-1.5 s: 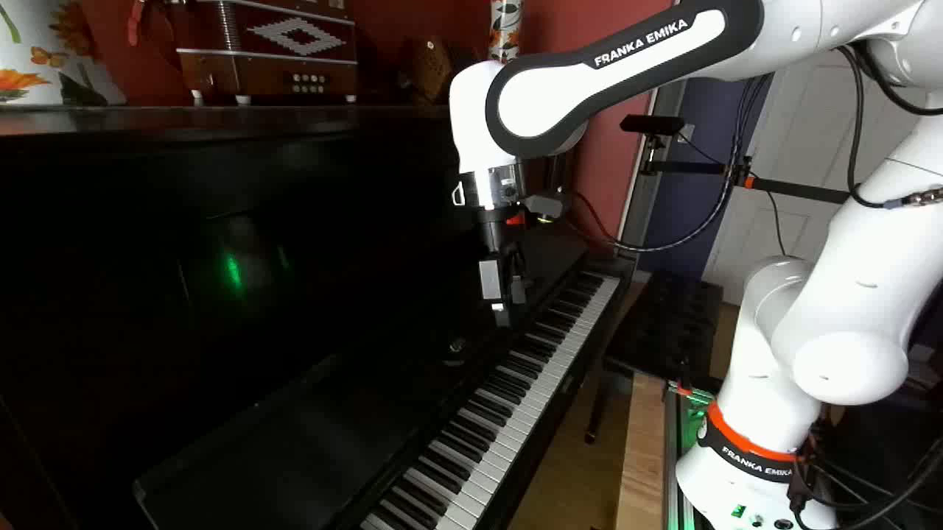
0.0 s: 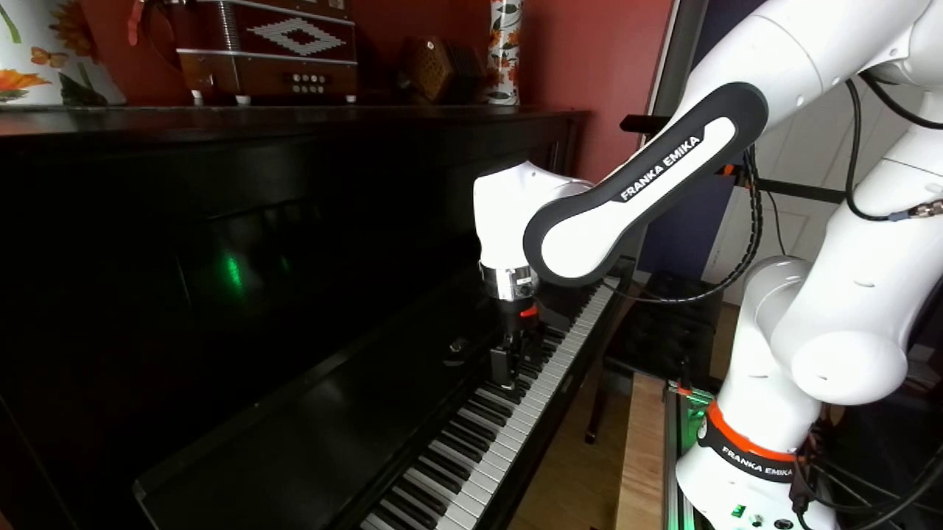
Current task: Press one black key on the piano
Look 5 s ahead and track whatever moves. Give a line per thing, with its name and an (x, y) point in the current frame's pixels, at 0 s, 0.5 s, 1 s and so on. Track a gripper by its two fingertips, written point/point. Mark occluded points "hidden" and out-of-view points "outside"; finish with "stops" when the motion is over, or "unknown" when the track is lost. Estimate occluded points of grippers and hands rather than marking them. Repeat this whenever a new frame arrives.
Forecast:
gripper: (535, 363)/(514, 396) (535, 363)/(513, 395) (502, 378)/(479, 406) (489, 403)/(469, 432) (480, 427)/(472, 439) (472, 436)/(472, 437) (471, 440)/(471, 440) (471, 441)/(471, 441) (468, 418)/(458, 433) (485, 380)/(465, 410) (504, 340)/(484, 366)

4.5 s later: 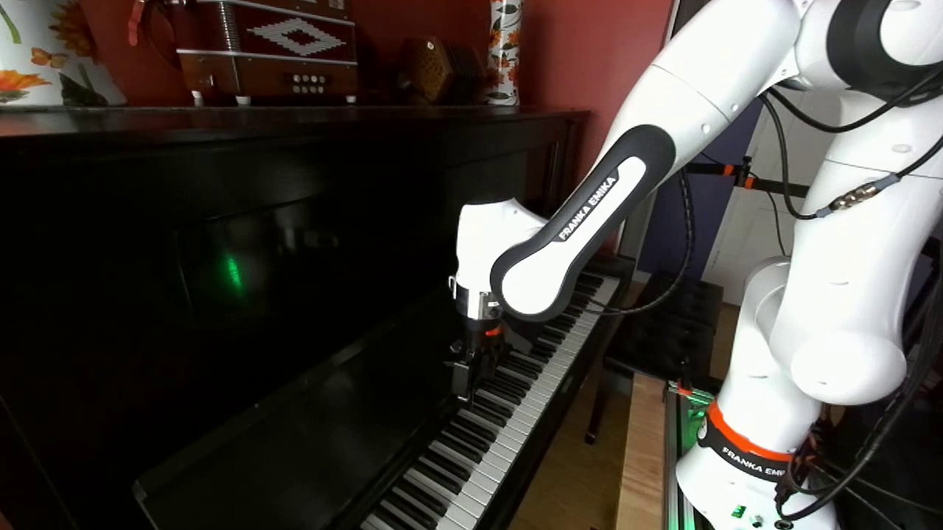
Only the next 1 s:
gripper: (486, 378)/(466, 407) (505, 338)/(485, 363) (520, 304)/(500, 326)

